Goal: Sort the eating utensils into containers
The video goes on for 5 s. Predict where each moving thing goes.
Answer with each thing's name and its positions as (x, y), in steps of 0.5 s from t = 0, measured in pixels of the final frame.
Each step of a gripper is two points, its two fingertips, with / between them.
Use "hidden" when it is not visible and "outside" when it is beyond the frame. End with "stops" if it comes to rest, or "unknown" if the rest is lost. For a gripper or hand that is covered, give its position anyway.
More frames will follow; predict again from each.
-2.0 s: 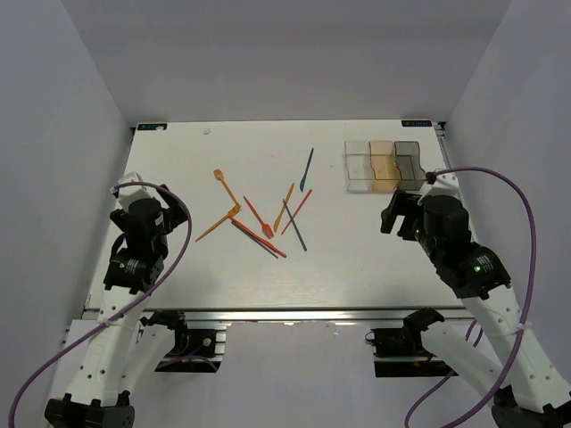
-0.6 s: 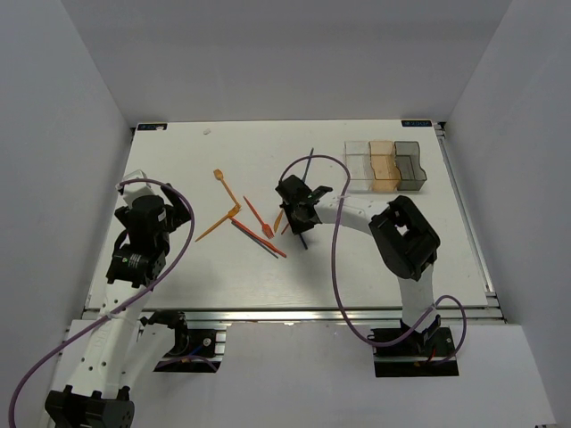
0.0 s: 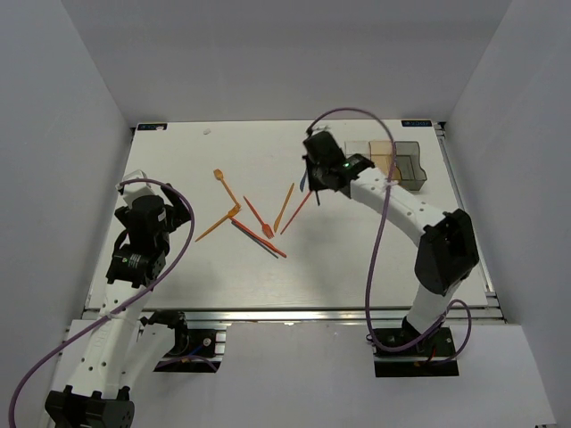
dark blue chopstick: (314, 179) (358, 149) (357, 152) (356, 157) (354, 162) stops
red-orange chopstick: (296, 212) (296, 212) (296, 212) (296, 212) (296, 212) (296, 212) (299, 212) (314, 224) (337, 176) (354, 155) (357, 159)
robot's left gripper: (149, 217)/(179, 203) (151, 218)/(181, 204) (152, 218)/(182, 204) (153, 217)/(182, 204) (153, 217)/(182, 204) (152, 216)/(181, 203) (156, 215)/(186, 203) (157, 215)/(186, 203) (157, 215)/(187, 203) (161, 218)/(190, 206) (160, 218)/(190, 206)
robot's right gripper: (315, 183)/(315, 183) (359, 153)/(359, 153) (357, 152)/(357, 152) (348, 164)/(361, 163) (321, 152)/(338, 152) (297, 205)/(308, 206) (302, 204)/(308, 205) (316, 215)/(316, 215) (325, 168)/(325, 168) (363, 122)/(363, 122) (360, 147)/(360, 147)

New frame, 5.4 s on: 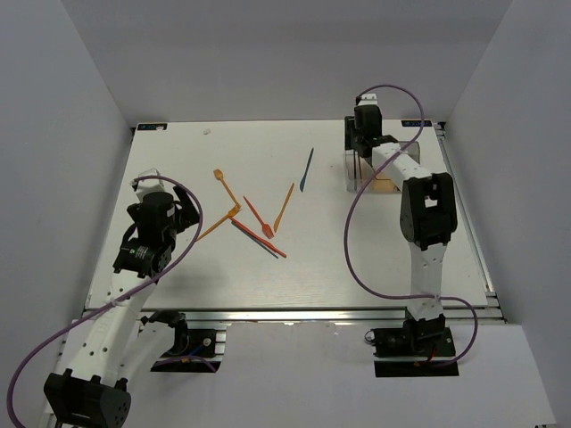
red-orange chopstick: (260, 239) (260, 239) (260, 239) (260, 239) (262, 238) (262, 237) (261, 237) (264, 236) (295, 203) (350, 150) (361, 152)
robot's right gripper: (353, 141)/(370, 140) (300, 152)/(320, 146) (258, 238)/(263, 234) (252, 243)/(258, 237) (254, 239)/(259, 234) (257, 236)/(258, 235) (258, 235)/(258, 235) (260, 233)/(260, 233) (306, 182)/(306, 182) (364, 124)/(364, 124) (360, 148)/(360, 148)

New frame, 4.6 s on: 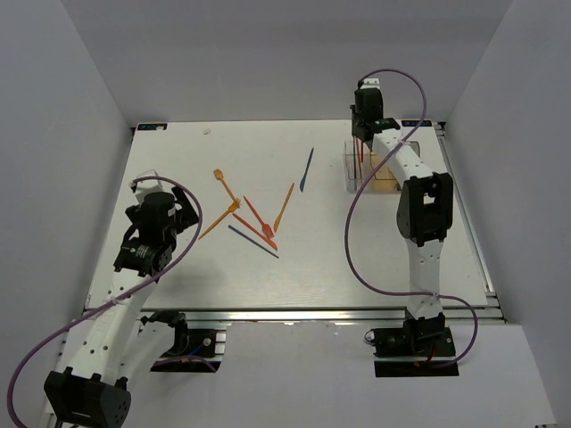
red-orange chopstick: (362, 137) (362, 155) (364, 161) stops
dark blue chopstick: (253, 242) (253, 242) (253, 242) (253, 242) (253, 242) (253, 245) (253, 252) (271, 222) (339, 161) (350, 155) (348, 162)
robot's left gripper: (157, 221)/(187, 208) (158, 221)/(188, 208) (158, 221)/(188, 209) (155, 222)/(185, 209) (145, 225)/(174, 209) (147, 225)/(176, 210) stops
robot's right gripper: (363, 128)/(363, 128) (360, 147)/(360, 147) (355, 137)/(368, 136) (306, 171)/(316, 168) (256, 229)/(264, 223) (240, 236)/(246, 229) (240, 239)/(240, 239) (263, 185)/(263, 185) (360, 129)/(360, 129) (354, 132)/(360, 132) (343, 132)/(356, 133)

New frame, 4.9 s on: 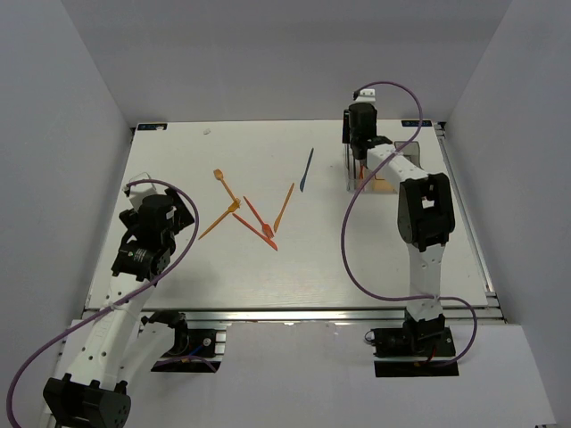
dark blue plastic knife: (307, 170) (307, 170) (307, 170) (312, 168) (317, 193) (323, 196) (355, 165) (380, 148) (380, 161) stops
robot's right gripper: (350, 132)/(364, 132) (304, 137)/(316, 137) (303, 166)/(311, 165) (311, 161)/(314, 161) (315, 175)/(315, 175) (318, 181)/(318, 181) (367, 130)/(367, 130) (379, 134)/(379, 134) (374, 152)/(386, 151) (357, 118)/(384, 118) (261, 218)/(272, 212)

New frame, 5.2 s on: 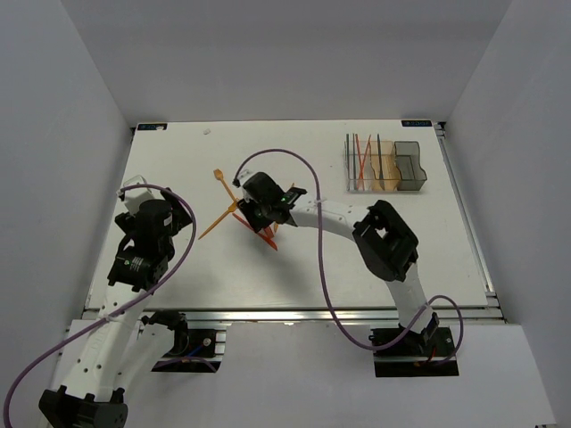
red-orange plastic knife: (255, 232) (255, 232) (259, 239) (281, 182) (379, 147) (388, 155) (385, 160) stops
robot's right gripper: (252, 225)/(261, 218) (238, 226)/(245, 219) (245, 234)/(245, 234) (281, 153)/(281, 153) (379, 124)/(379, 124) (388, 136)/(388, 136) (385, 141)/(386, 141) (381, 143)/(390, 143) (318, 143)/(344, 144) (283, 179)/(305, 180) (283, 192)/(293, 193)

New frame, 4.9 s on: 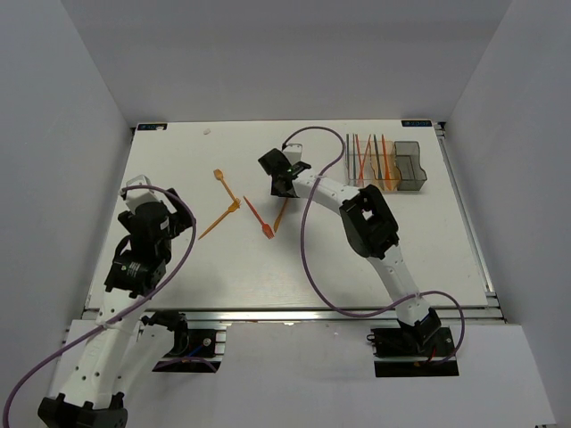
yellow-orange plastic knife: (284, 208) (285, 209) (308, 216) (365, 161) (386, 145) (385, 158) (383, 162) stops
red-orange plastic fork: (259, 218) (259, 218) (259, 218) (259, 218) (259, 218) (259, 218) (259, 218) (259, 218) (259, 218) (262, 221) (281, 218)
robot's right gripper: (282, 191)/(294, 192) (289, 195)/(289, 195) (304, 192)/(304, 192) (383, 113)/(383, 113) (385, 132)/(385, 132) (383, 140)/(387, 140) (374, 121)/(398, 121) (273, 175)/(296, 167) (255, 220)/(263, 215) (260, 221)/(260, 221) (286, 216)/(286, 216)

